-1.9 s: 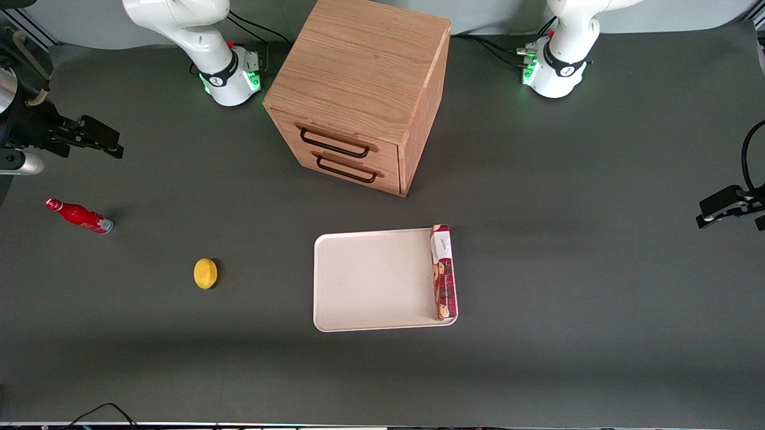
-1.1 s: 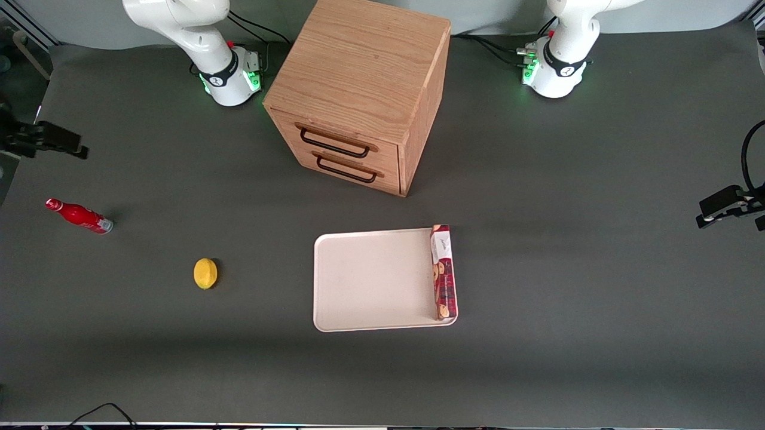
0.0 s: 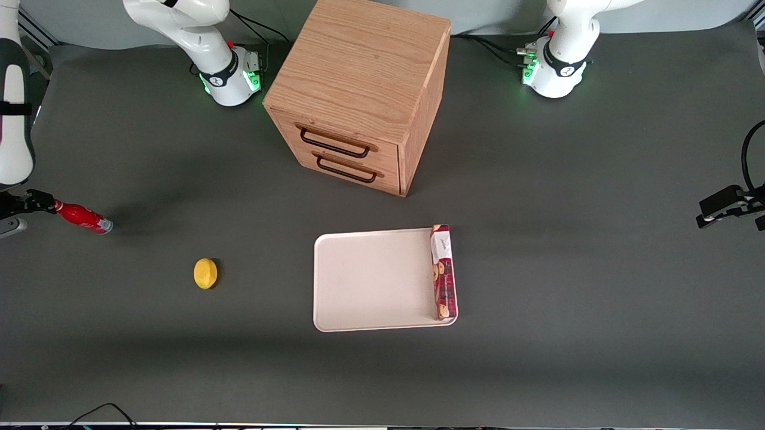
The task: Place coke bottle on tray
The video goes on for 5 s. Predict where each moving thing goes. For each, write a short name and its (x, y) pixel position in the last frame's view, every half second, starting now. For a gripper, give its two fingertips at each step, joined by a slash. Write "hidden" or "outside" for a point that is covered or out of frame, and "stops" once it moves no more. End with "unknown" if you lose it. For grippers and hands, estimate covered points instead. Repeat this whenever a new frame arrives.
gripper: (13, 225)/(53, 210) (37, 217)/(72, 204) (42, 214)/(69, 205) (49, 214)/(67, 208) (57, 212)/(61, 210) (48, 215)/(69, 207) (43, 215)/(76, 202) (22, 206)/(61, 192) (79, 140)/(127, 136) (93, 123)/(141, 122) outside/(46, 143)

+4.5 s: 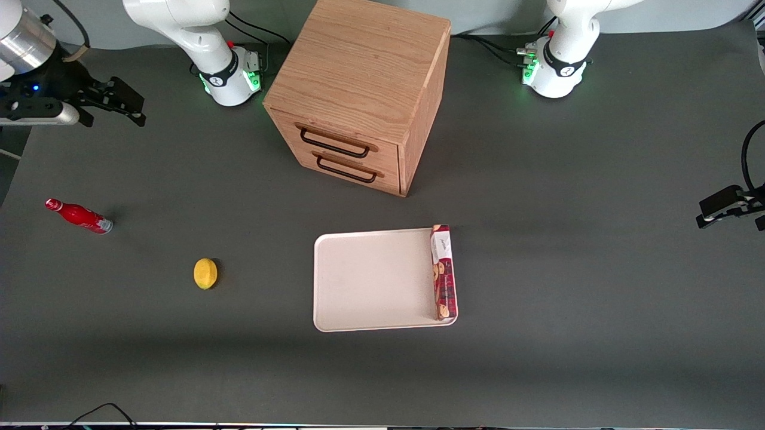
gripper: (93, 123)/(141, 122) outside/(46, 143) (12, 202)/(52, 185) (30, 217)/(68, 201) (44, 217)/(70, 205) (53, 214)/(66, 208) (53, 215)/(66, 208) (33, 222)/(68, 205) (54, 157)/(100, 148) (92, 76)/(143, 73) (30, 104)/(85, 99)

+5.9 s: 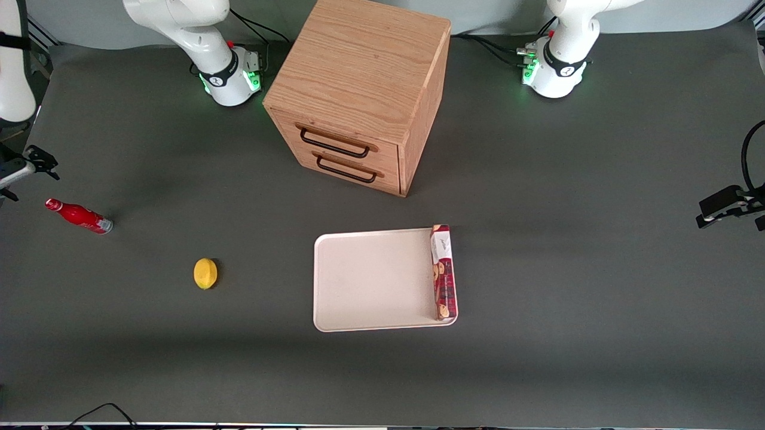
red coke bottle: (81, 216) (81, 216) (82, 216) (84, 215) (73, 212) (45, 200) (104, 202) (233, 219) (302, 240) (325, 255) (330, 259)
gripper: (18, 197)/(56, 178) (39, 208)/(74, 190) (44, 210)/(77, 193) (54, 205)/(66, 199) (51, 204)/(62, 198) outside/(9, 184) (18, 159)/(36, 152) (215, 189)/(230, 190) (292, 233)/(305, 236) (312, 248)/(323, 251) (302, 248)/(332, 257)

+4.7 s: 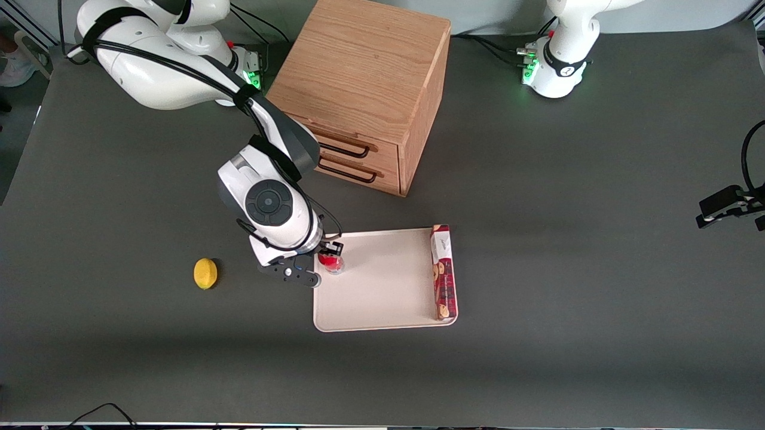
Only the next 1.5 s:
gripper: (311, 248)/(328, 253) (282, 242)/(320, 252) (134, 177)/(186, 180) (80, 173)/(128, 177)

